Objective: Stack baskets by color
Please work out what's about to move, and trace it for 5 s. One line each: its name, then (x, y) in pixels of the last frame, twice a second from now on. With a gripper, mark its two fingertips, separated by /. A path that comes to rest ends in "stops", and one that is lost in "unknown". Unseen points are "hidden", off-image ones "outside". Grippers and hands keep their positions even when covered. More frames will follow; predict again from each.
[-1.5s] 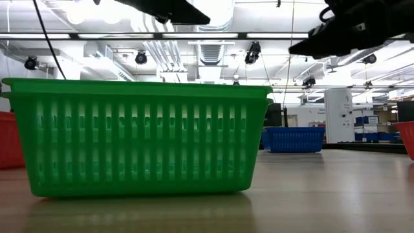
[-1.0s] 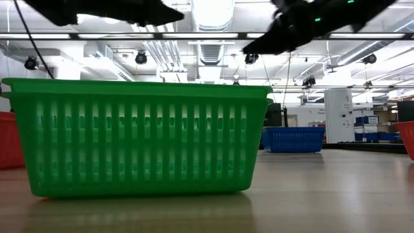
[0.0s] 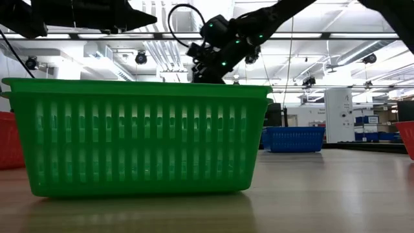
blue plastic basket: hidden hidden hidden hidden hidden hidden hidden (223, 96) (259, 91) (286, 98) (289, 108)
robot's left gripper: (150, 13)/(154, 11) (146, 27)/(150, 26) (137, 13)/(142, 12) (135, 13)/(141, 12) (135, 13)/(141, 13) (135, 13)/(141, 13) (135, 12)/(140, 12) (133, 9)/(138, 8) (131, 7)/(137, 7) (131, 8)/(137, 7) (130, 4)/(136, 3)
robot's right gripper: (183, 97)/(183, 97) (174, 112)/(174, 112) (173, 121)/(167, 116) (169, 133)/(159, 125) (166, 134)/(159, 128) (163, 138)/(163, 138) (173, 117)/(173, 117) (214, 99)/(214, 99) (248, 84)/(248, 84) (285, 93)/(285, 93) (284, 105)/(284, 105)

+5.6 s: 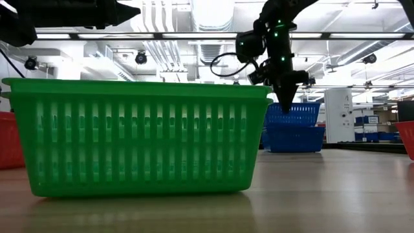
blue plastic basket: (290, 116) (292, 121) (292, 126) (293, 132) (293, 137) stops
robot's left gripper: (130, 4)/(136, 3) (130, 4)/(136, 3) (130, 4)/(136, 3) (130, 4)/(136, 3) (131, 4)/(137, 3) (131, 2)/outside (145, 20)/(149, 13) (179, 18)/(184, 7) (203, 54)/(213, 46) (220, 83)/(234, 77) (216, 119)/(231, 117)
robot's right gripper: (284, 112)/(284, 112) (285, 118)/(285, 118) (287, 115)/(285, 114) (285, 105)/(285, 105) (265, 100)/(265, 100) (230, 95)/(230, 95) (241, 94)/(241, 94) (264, 60)/(264, 60) (286, 46)/(286, 46) (291, 45)/(291, 45) (291, 47)/(291, 47)

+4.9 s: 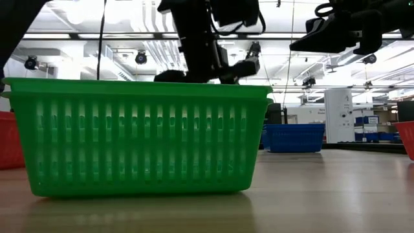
green plastic basket: hidden hidden hidden hidden (219, 47) (201, 22) (175, 21) (157, 31) (147, 38) (145, 50) (148, 56)
robot's left gripper: (217, 114)/(232, 112) (214, 129)/(229, 128) (222, 132)/(223, 132) (228, 109)/(228, 109) (237, 34)/(237, 34) outside outside outside (189, 9)/(189, 9) (189, 22)/(189, 20) (192, 38)/(198, 22)
robot's right gripper: (291, 47)/(291, 47) (292, 47)/(292, 47) (292, 48)/(292, 48) (292, 45)/(292, 45) (293, 39)/(293, 39) (293, 36)/(293, 36) (292, 37)/(292, 37) (290, 42)/(290, 42) (289, 44)/(289, 44) stops

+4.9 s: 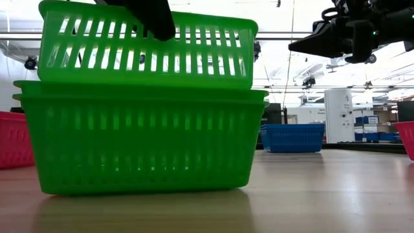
green plastic basket: (148, 56) (148, 57) (148, 59) (152, 59) (155, 74) (150, 118) (149, 126) stops
robot's left gripper: (192, 41)/(197, 28) (192, 31)/(198, 16) (190, 10)/outside (186, 38)/(189, 27) (193, 30)/(193, 30) (195, 58)/(198, 51) (188, 9)/outside (205, 16)/(206, 12) (199, 31)/(201, 32) stops
robot's right gripper: (289, 46)/(289, 46) (290, 47)/(290, 47) (290, 48)/(290, 48) (290, 48)/(290, 48) (290, 48)/(290, 48) (290, 50)/(290, 50) (290, 51)/(290, 51) (299, 49)/(299, 49) (314, 74)/(314, 74) (388, 88)/(388, 88) outside

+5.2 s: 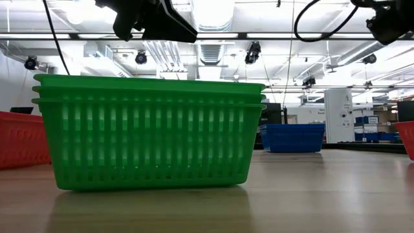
red plastic basket: (411, 140) (413, 140) (409, 141) (363, 109) (317, 76) (283, 44) (289, 24) (288, 25) (286, 25) (284, 23) (283, 21)
robot's left gripper: (201, 28)/(201, 31) (204, 22)/(206, 24) outside outside outside outside outside outside outside outside outside
robot's right gripper: outside outside outside (393, 125)/(393, 125) (314, 80)/(314, 80) (317, 55)/(317, 55) (347, 5)/(347, 5) (347, 5)/(347, 5) (345, 3)/(339, 2) outside outside

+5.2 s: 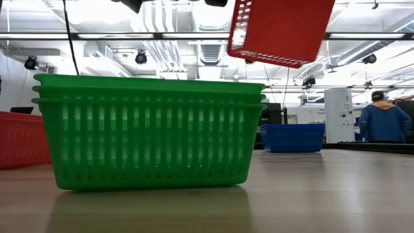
red plastic basket: (283, 19) (262, 20) (253, 16) (223, 38) (152, 50) (74, 57) (35, 73) (28, 88) (25, 100) (23, 117) (22, 131)
robot's left gripper: outside outside outside outside (137, 11)/(137, 11) (40, 28)/(40, 28) outside outside outside (8, 85)/outside (82, 62)/(68, 63)
robot's right gripper: outside outside/(287, 2) outside/(278, 0) outside/(272, 2) (278, 7)/(269, 10) (277, 10)/(268, 13) (278, 16)/(270, 19) (279, 18)/(270, 21) (280, 19)/(271, 22) (280, 19)/(271, 22) (283, 24)/(272, 25)

